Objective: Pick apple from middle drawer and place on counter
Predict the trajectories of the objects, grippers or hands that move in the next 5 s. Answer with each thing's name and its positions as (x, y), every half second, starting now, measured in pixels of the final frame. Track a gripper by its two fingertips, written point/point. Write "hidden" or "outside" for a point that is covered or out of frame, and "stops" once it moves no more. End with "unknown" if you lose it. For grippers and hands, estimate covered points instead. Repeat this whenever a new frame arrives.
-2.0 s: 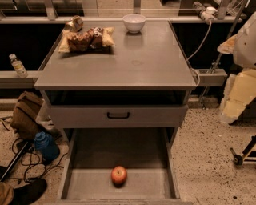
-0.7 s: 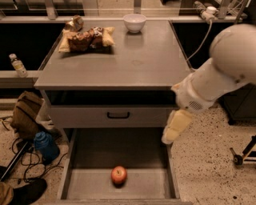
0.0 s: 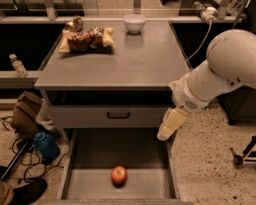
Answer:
robot gripper: (161, 139)/(170, 85) (137, 158)/(149, 106) (114, 180)/(130, 128) (110, 177)/(127, 128) (104, 183)/(121, 134) (93, 197)/(112, 150) (87, 200)/(107, 154) (88, 199)/(107, 153) (92, 198)/(110, 154) (97, 197)/(114, 155) (102, 199)/(120, 158)

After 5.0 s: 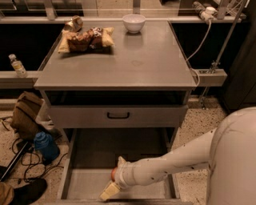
red apple: (119, 175) (119, 175) (119, 175) (119, 175) (119, 175) (119, 175) (118, 175) (118, 174) (118, 172) (118, 168) (118, 165)
robot gripper: (102, 199)/(120, 158) (108, 196)/(126, 158) (108, 187)/(128, 152) (106, 189)/(125, 154) (105, 189)/(123, 156) (104, 188)/(120, 159) (106, 182)/(116, 163) (107, 180)/(115, 163) (107, 177)/(115, 161) (106, 173)/(114, 157) (106, 171)/(114, 155)

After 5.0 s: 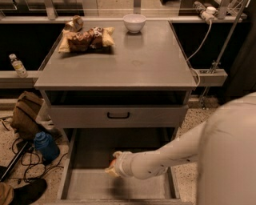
red apple: (118, 165) (114, 149) (113, 143) (108, 120) (106, 110) (108, 102) (115, 83) (125, 64) (128, 52) (130, 44) (130, 44)
robot gripper: (106, 171)/(114, 155) (101, 155)/(110, 137) (99, 150)/(108, 131) (92, 128)/(101, 106) (90, 119)/(99, 96) (92, 111)/(101, 88) (100, 93)/(108, 68) (110, 74)/(117, 50) (113, 62)/(120, 37) (115, 52)/(122, 28) (114, 50)/(123, 27)

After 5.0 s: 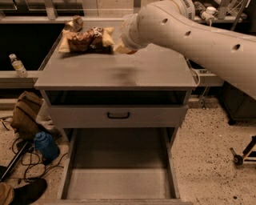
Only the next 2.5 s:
red apple: (130, 44) (131, 48) (132, 50) stops
robot gripper: (114, 50)/(123, 27) (116, 52)/(124, 31) (116, 54)/(125, 34) stops

